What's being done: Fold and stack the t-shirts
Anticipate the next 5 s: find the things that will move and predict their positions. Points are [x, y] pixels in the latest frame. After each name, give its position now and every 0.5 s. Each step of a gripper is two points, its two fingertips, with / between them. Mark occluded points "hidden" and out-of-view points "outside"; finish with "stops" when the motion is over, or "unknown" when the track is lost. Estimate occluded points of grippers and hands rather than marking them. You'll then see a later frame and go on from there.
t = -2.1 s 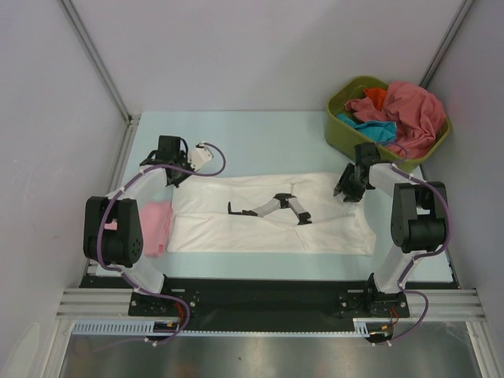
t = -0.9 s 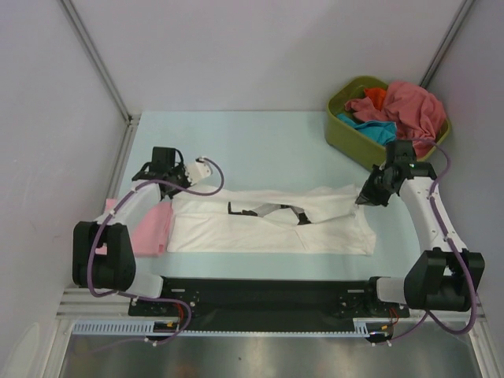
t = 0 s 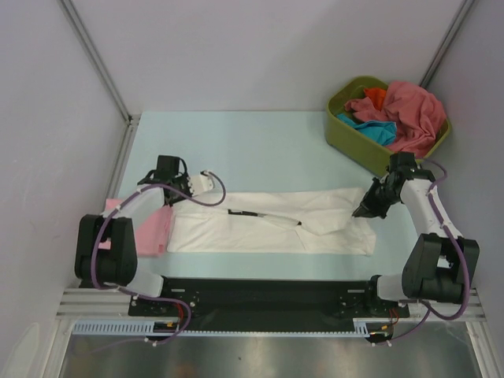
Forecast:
robot's left gripper: [177, 193]/[177, 193] [175, 163]/[175, 163] [179, 197]/[179, 197] [179, 193]/[183, 209] [248, 175]/[249, 190] [300, 189]/[300, 204] [308, 176]/[309, 190] [294, 188]/[294, 191] [288, 187]/[288, 187] [284, 195]/[284, 195] [280, 190]/[280, 190]
robot's right gripper: [355, 214]/[355, 214] [356, 186]/[356, 186] [356, 203]/[356, 203] [355, 204]/[355, 204] [356, 180]/[356, 180] [355, 174]/[355, 174] [349, 173]/[349, 173] [348, 173]/[348, 173] [347, 182]/[347, 182] [342, 226]/[342, 226] [337, 222]/[337, 222]

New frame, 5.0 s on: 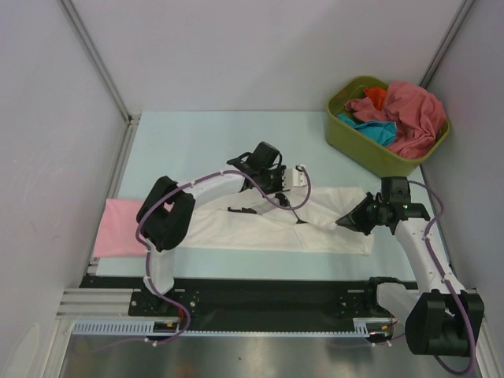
robot's left gripper: [281, 190]/[281, 190] [283, 178]/[284, 185] [293, 177]/[295, 193] [298, 189]/[298, 201] [296, 205]/[293, 218] [298, 202]/[296, 212] [299, 209]/[299, 209] [300, 205]/[300, 205] [289, 225]/[289, 225] [293, 209]/[293, 209] [295, 198]/[296, 200]
robot's right gripper: [338, 222]/[338, 222] [338, 218]/[338, 218] [342, 204]/[342, 204] [342, 203]/[342, 203] [341, 201]/[341, 201] [340, 201]/[340, 201] [340, 202]/[340, 202] [341, 206]/[341, 206] [336, 236]/[336, 236] [336, 231]/[336, 231] [340, 206]/[344, 212]

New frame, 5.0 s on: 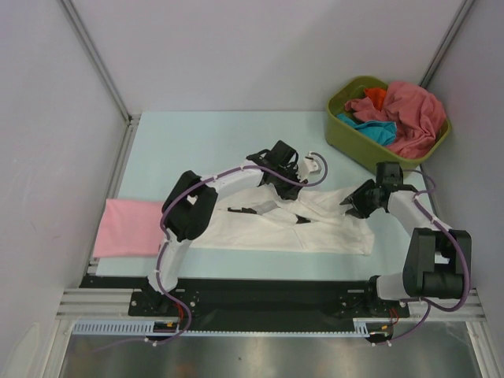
robot's left gripper: [294, 195]/[296, 198] [291, 182]/[297, 191] [227, 178]/[235, 188] [179, 211]/[187, 223] [181, 201]/[188, 211] [182, 203]/[184, 207] [177, 204]/[177, 204] [173, 202]/[173, 202] [175, 200]/[181, 209] [176, 186]/[186, 195] [189, 199]/[189, 199]
robot's right gripper: [342, 203]/[347, 210] [353, 203]/[359, 209] [342, 217]/[350, 224] [334, 223]/[342, 229] [335, 224]/[338, 227] [338, 226]/[338, 226] [345, 219]/[345, 219] [351, 225]/[351, 225] [350, 224]/[360, 232] [361, 231]/[371, 242] [362, 248]/[362, 248]

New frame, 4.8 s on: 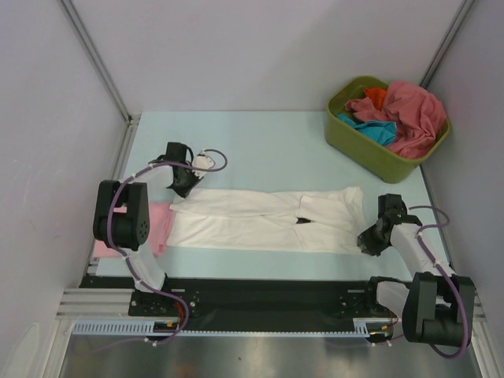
white t-shirt with black print: [269, 220] [267, 222] [253, 220] [248, 211] [254, 204] [258, 202] [258, 202] [258, 202] [261, 203] [267, 203] [267, 203]
robot's left gripper: [186, 192]/[188, 194] [187, 217]/[187, 217] [184, 244]/[184, 244] [193, 257]/[193, 257] [221, 259]/[221, 260] [217, 251]/[219, 259] [198, 233]/[204, 248] [195, 229]/[201, 253] [197, 231]/[203, 253] [231, 253]/[224, 276] [243, 265]/[232, 281]
robot's right gripper: [361, 245]/[364, 250] [361, 239]/[361, 239] [331, 186]/[331, 186] [296, 148]/[296, 148] [293, 132]/[293, 132] [289, 121]/[298, 123] [294, 127]/[306, 131] [277, 229]/[288, 232] [283, 228]/[283, 228] [300, 225]/[308, 228] [297, 266]/[306, 267]

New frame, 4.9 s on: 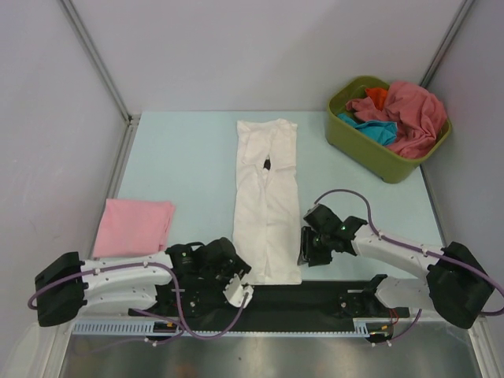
white t-shirt with black print: [267, 203] [267, 202] [266, 184] [266, 175] stops
robot's left gripper: [243, 264]/[231, 282] [239, 277]/[239, 278] [244, 222]/[244, 222] [244, 183]/[244, 183] [242, 182]/[242, 182] [224, 144]/[232, 154] [244, 173]/[249, 180] [231, 169]/[239, 176] [239, 173]/[248, 181] [241, 212]/[248, 220] [235, 203]/[239, 220]
robot's right gripper: [298, 263]/[308, 264] [296, 277]/[298, 277] [291, 229]/[291, 229] [294, 191]/[294, 191] [291, 184]/[292, 184] [309, 162]/[318, 166] [281, 184]/[284, 185] [289, 180]/[293, 181] [286, 184]/[291, 185] [291, 222]/[294, 223] [303, 219]/[314, 223]

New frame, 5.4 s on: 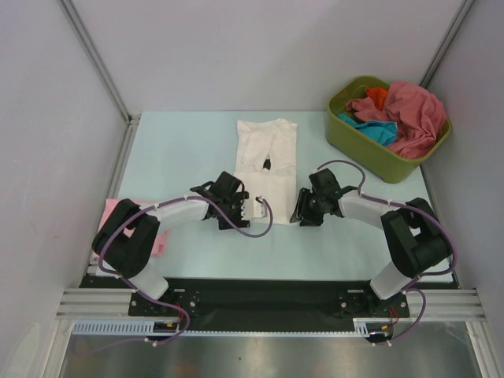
white t-shirt with black print: [266, 173] [266, 176] [265, 196] [265, 200] [267, 192] stops
robot's left gripper: [233, 208]/[234, 225] [235, 219]/[235, 219] [220, 250]/[220, 250] [232, 195]/[232, 195] [239, 165]/[239, 165] [233, 158]/[241, 166] [243, 160]/[248, 164] [240, 157]/[248, 163] [234, 176]/[243, 182] [238, 207]/[245, 212] [226, 187]/[238, 192]
robot's right gripper: [292, 221]/[300, 223] [296, 225]/[296, 225] [299, 255]/[299, 255] [308, 196]/[308, 196] [306, 172]/[306, 172] [307, 164]/[317, 169] [294, 163]/[300, 165] [299, 165]/[305, 168] [280, 183]/[286, 185] [286, 220]/[290, 222] [303, 207]/[314, 213]

